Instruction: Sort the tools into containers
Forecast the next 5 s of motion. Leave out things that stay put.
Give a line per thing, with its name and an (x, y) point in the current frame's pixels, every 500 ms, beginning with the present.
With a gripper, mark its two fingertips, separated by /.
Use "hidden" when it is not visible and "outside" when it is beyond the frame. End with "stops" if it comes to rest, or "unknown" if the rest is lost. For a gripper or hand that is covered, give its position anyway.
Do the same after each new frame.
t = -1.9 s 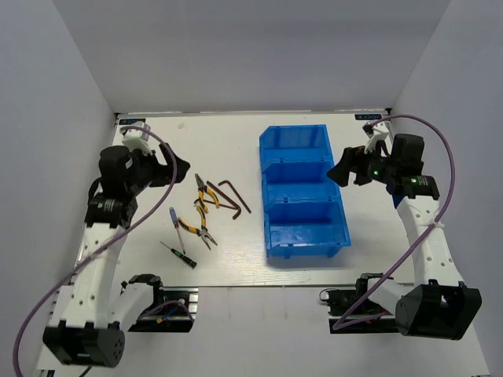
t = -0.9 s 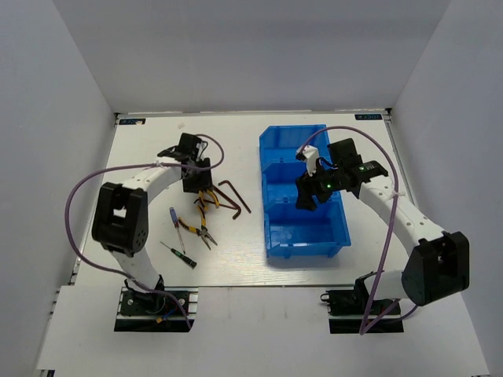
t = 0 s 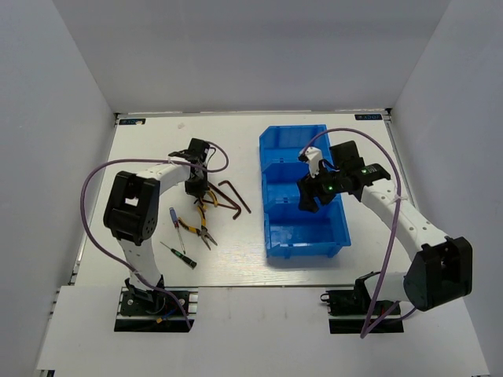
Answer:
yellow-handled pliers: (205, 192) (265, 162) (290, 163) hidden hidden hidden (297, 188) stops
yellow-handled pliers: (200, 228) (200, 228) (200, 228) (200, 228) (200, 228) (200, 228) (200, 228) (200, 228) (216, 212) (259, 158) (282, 161)
robot's left gripper: (200, 196)/(200, 196) (260, 156)/(261, 156) (288, 175)/(289, 175) (283, 167)/(297, 176) (197, 203)/(206, 200) (166, 234)/(183, 224) (162, 241)/(180, 232) (166, 244)/(183, 235) (171, 244)/(189, 235) (170, 239)/(189, 229) (161, 228)/(179, 217)
robot's right gripper: (300, 207)/(312, 195) (315, 195)/(315, 195) (334, 179)/(334, 179) (318, 189)/(330, 180) (257, 190)/(257, 190) (200, 232)/(206, 226) (199, 223)/(206, 218) (199, 214)/(206, 209) (204, 210)/(205, 210) (251, 132)/(253, 131) (292, 167)/(293, 166)

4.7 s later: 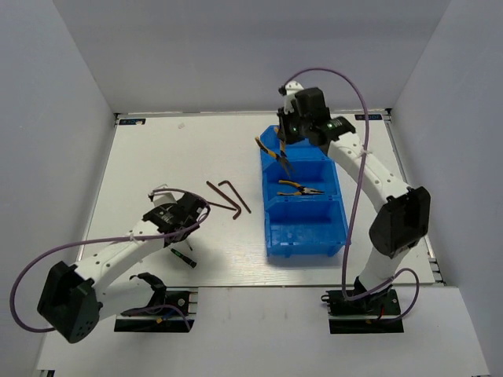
yellow-handled pliers: (276, 152) (286, 167) (296, 182) (298, 187) stops
blue and red screwdriver: (178, 226) (178, 226) (178, 226) (179, 225) (202, 179) (241, 139) (276, 134) (297, 137) (292, 147) (296, 148) (296, 148)
robot's left gripper: (168, 236)/(187, 225) (161, 224)/(179, 214) (163, 221)/(181, 212) (166, 218)/(180, 211) (188, 187)/(189, 187) (250, 115)/(251, 114) (275, 109)/(275, 108) (292, 127)/(292, 126) (272, 130)/(291, 123) (177, 197)/(191, 189) (152, 219)/(170, 209)
robot's right gripper: (279, 136)/(280, 135) (294, 163)/(295, 162) (292, 175)/(293, 174) (288, 176)/(299, 165) (309, 164)/(309, 164) (317, 180)/(317, 180) (324, 186)/(325, 186) (327, 183)/(331, 182) (313, 184)/(319, 180) (233, 218)/(234, 216) (188, 268)/(193, 257)

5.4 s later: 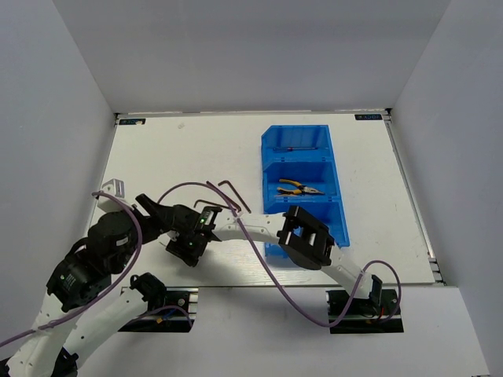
black and green screwdriver: (181, 256) (184, 251) (205, 230) (254, 160) (296, 123) (299, 140) (298, 150) stops
thin brown hex key: (214, 204) (214, 204) (214, 204) (214, 204) (214, 204) (214, 204) (214, 204) (214, 204) (214, 205) (221, 199) (277, 185)
robot's left gripper: (156, 215)/(174, 207) (157, 208)/(175, 200) (156, 191)/(170, 185) (180, 199)/(191, 193) (201, 209)/(219, 200) (205, 213)/(222, 202) (212, 203)/(221, 197) (212, 207)/(218, 202) (214, 206)/(214, 206) (219, 200)/(219, 200) (284, 188)/(284, 188)
robot's right gripper: (189, 263)/(195, 251) (187, 256)/(190, 249) (216, 238)/(218, 236) (247, 160)/(250, 157) (301, 131)/(303, 129) (305, 151)/(312, 135) (317, 155)/(330, 138) (323, 170)/(337, 156) (324, 177)/(337, 164) (325, 180)/(335, 169) (333, 170)/(333, 170)

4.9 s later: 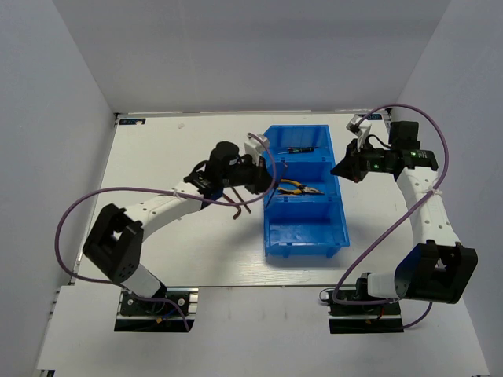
thin brown hex key: (275, 183) (295, 205) (302, 224) (305, 233) stops
large brown hex key: (226, 199) (226, 199) (226, 199) (226, 199) (227, 198) (228, 196) (228, 196) (228, 198) (223, 204) (263, 186) (301, 211)
robot's left gripper: (278, 184)/(278, 184) (302, 202)/(303, 205) (287, 200)/(287, 200) (189, 221)/(213, 213) (181, 226)/(204, 218) (185, 223)/(208, 216) (185, 224)/(208, 216) (184, 225)/(207, 217) (184, 224)/(207, 217) (191, 216)/(215, 211) (213, 197)/(235, 192)
robot's right gripper: (332, 171)/(332, 171) (336, 171)/(342, 164) (313, 159)/(314, 157) (232, 197)/(237, 188) (224, 206)/(230, 197) (219, 202)/(223, 194) (225, 200)/(228, 192) (232, 199)/(233, 195) (232, 208)/(232, 208) (252, 180)/(252, 180) (312, 215)/(312, 215)

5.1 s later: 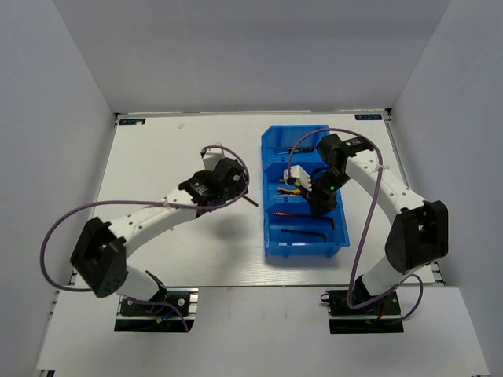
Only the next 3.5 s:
medium brown hex key: (238, 193) (238, 193) (238, 193) (234, 195) (233, 198) (261, 178) (289, 202) (290, 215)
robot's left gripper: (217, 191)/(240, 185) (229, 200)/(243, 191) (234, 200)/(245, 192) (233, 199)/(236, 196) (232, 200)/(232, 200) (257, 180)/(258, 180) (289, 210)/(289, 210) (293, 203)/(300, 214)
robot's right gripper: (313, 217)/(313, 217) (317, 215)/(319, 207) (325, 222)/(328, 214) (326, 221)/(330, 214) (325, 222)/(329, 212) (330, 208)/(330, 208) (343, 192)/(343, 192) (341, 195)/(350, 190)

